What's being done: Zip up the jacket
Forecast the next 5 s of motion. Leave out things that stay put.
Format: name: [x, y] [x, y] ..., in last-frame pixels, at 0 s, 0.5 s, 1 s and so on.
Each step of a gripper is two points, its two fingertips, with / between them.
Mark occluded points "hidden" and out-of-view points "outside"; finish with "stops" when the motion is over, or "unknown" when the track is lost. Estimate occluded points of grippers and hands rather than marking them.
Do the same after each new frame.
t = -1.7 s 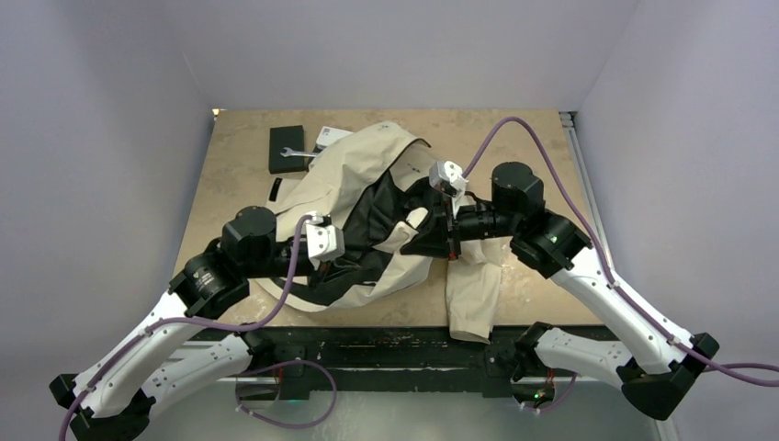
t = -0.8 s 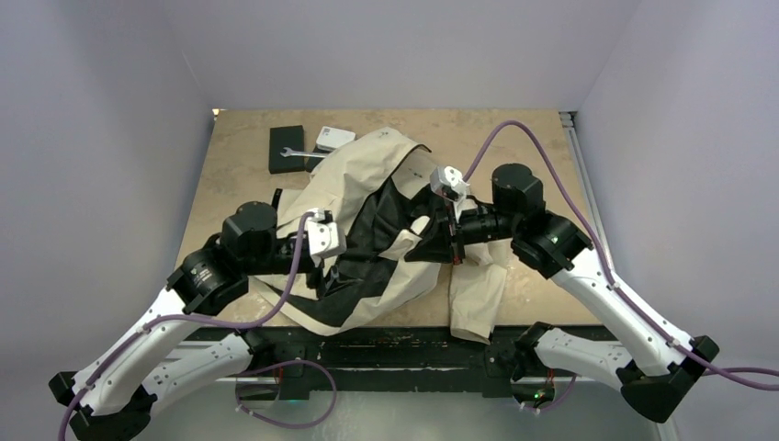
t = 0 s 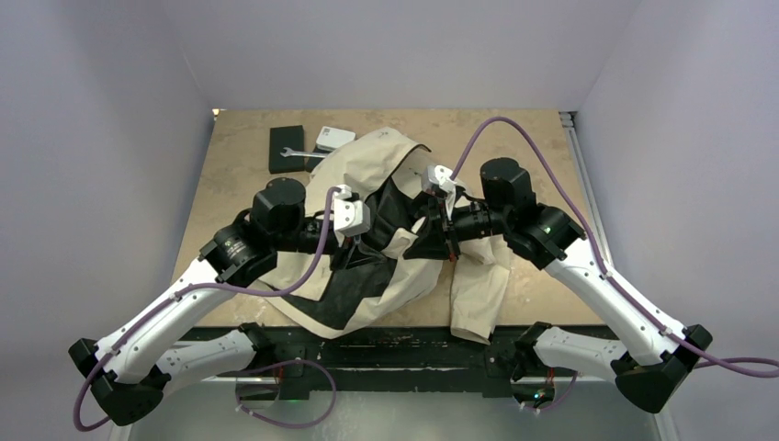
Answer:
robot's left gripper: [387, 248]/[387, 256] [386, 249]/[386, 252] [381, 243]/[382, 246] [382, 240]/[383, 243] [381, 241]/[382, 244] [378, 243]/[379, 246] [376, 240]/[376, 242] [375, 235]/[376, 238] [357, 197]/[373, 237] [321, 227]/[320, 265] [319, 238]/[311, 275]
robot's right gripper: [403, 252]/[403, 251] [406, 247]/[406, 245] [404, 246]/[413, 207] [379, 269]/[383, 227] [374, 273]/[370, 239] [374, 262]/[372, 254] [374, 262]/[370, 247] [367, 249]/[367, 248] [398, 224]/[398, 224] [433, 212]/[433, 212] [449, 155]/[449, 155]

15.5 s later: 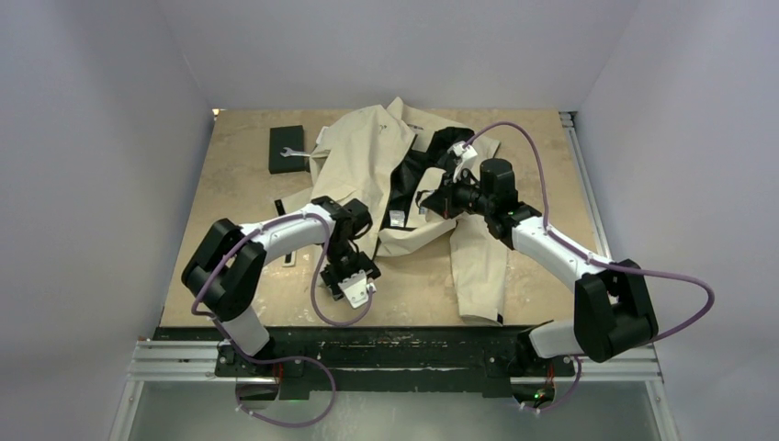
robot's left gripper: [364, 282]/[342, 295] [360, 280]/[340, 292] [368, 280]/[343, 297] [370, 281]/[353, 294] [368, 280]/[356, 295] [368, 285]/[366, 288] [363, 279]/[357, 291] [360, 278]/[353, 300] [367, 272]/[359, 297] [372, 275]/[364, 295] [384, 276]/[377, 295]

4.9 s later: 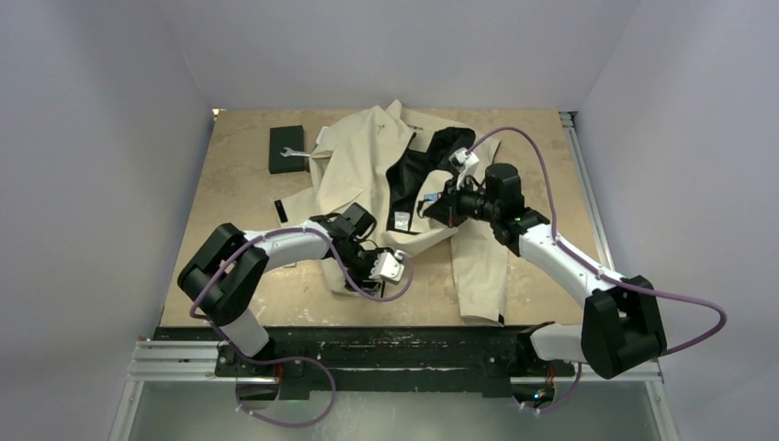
robot's left gripper: [380, 275]/[373, 294] [398, 274]/[392, 293] [398, 286]/[397, 292] [385, 244]/[384, 245] [356, 201]/[356, 202] [355, 223]/[355, 225] [363, 224]/[363, 226] [362, 224]/[362, 226] [363, 227]/[363, 229] stops
robot's right gripper: [425, 210]/[425, 210] [429, 202]/[430, 202] [431, 202]/[431, 202] [429, 205]/[429, 205] [386, 241]/[386, 241] [384, 243]/[384, 242] [383, 250]/[383, 250] [384, 249]/[384, 249] [384, 249]/[384, 248] [385, 244]/[385, 244] [386, 243]/[386, 242]

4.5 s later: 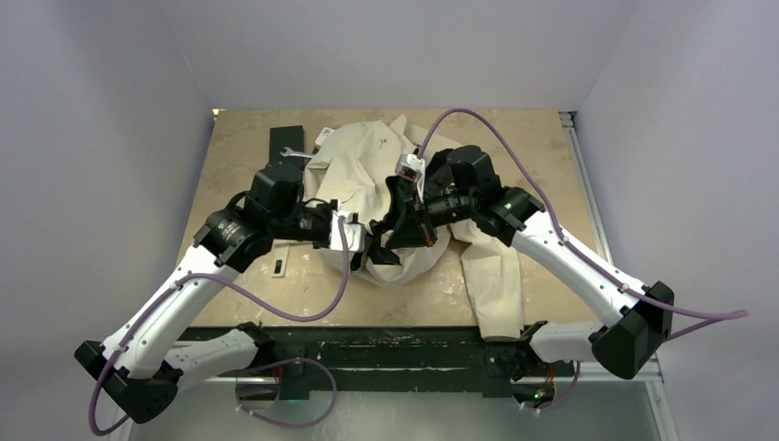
robot's left gripper: [365, 227]/[365, 228] [368, 228]/[367, 229] [367, 227]/[367, 228] [370, 219]/[370, 221] [373, 222]/[372, 224] [373, 223]/[373, 225] [374, 223]/[374, 225] [372, 234]/[371, 236] [370, 251]/[370, 253] stops
robot's right gripper: [385, 244]/[385, 244] [386, 242]/[386, 242] [393, 230]/[393, 230] [394, 234]/[394, 233] [394, 234]/[394, 234] [393, 233]/[393, 233] [393, 235]/[393, 235] [390, 240]/[390, 240] [383, 271]/[383, 270] stops

